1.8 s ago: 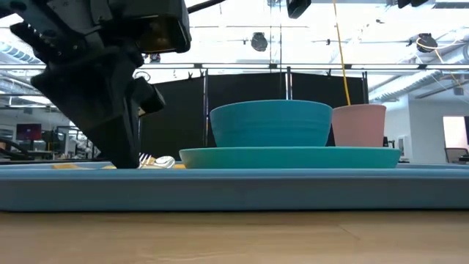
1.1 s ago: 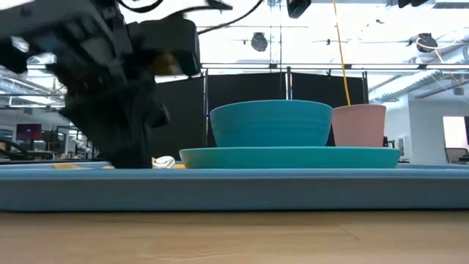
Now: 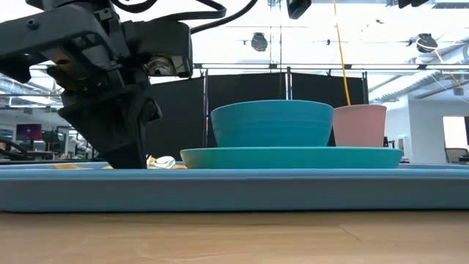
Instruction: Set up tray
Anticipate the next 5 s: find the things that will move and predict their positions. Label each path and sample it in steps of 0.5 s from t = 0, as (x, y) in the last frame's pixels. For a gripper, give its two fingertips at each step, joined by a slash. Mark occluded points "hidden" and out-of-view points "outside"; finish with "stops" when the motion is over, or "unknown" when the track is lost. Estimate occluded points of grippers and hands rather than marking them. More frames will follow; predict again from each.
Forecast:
blue bowl: (272, 131) (272, 131) (272, 131) (272, 131) (272, 131) (272, 131) (272, 131) (277, 131) (287, 130) (293, 130) (293, 130)
robot's left gripper: (139, 178)/(139, 178) (139, 144)/(139, 144) (143, 23)/(143, 22) outside outside outside outside outside outside outside outside
robot's right gripper: outside outside outside (283, 34)/(283, 34) (300, 85)/(300, 85) (306, 99)/(306, 99) (317, 106)/(317, 106) (325, 108)/(325, 108) (337, 108)/(337, 108) (339, 107)/(339, 107) (310, 76)/(310, 76)

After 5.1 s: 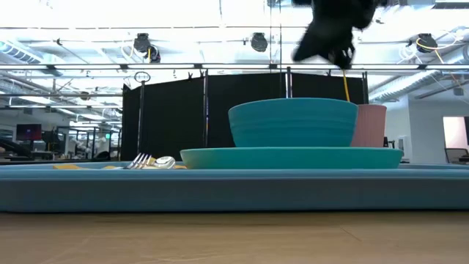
robot's left gripper: outside outside outside (198, 12)/(198, 11) (155, 19)/(155, 19) (128, 13)/(127, 12) (106, 32)/(105, 30) (114, 84)/(113, 83) stops
robot's right gripper: (297, 57)/(297, 57) outside outside outside outside (335, 2)/(335, 2) (362, 20)/(362, 20) (362, 56)/(362, 56) (361, 63)/(361, 63) stops

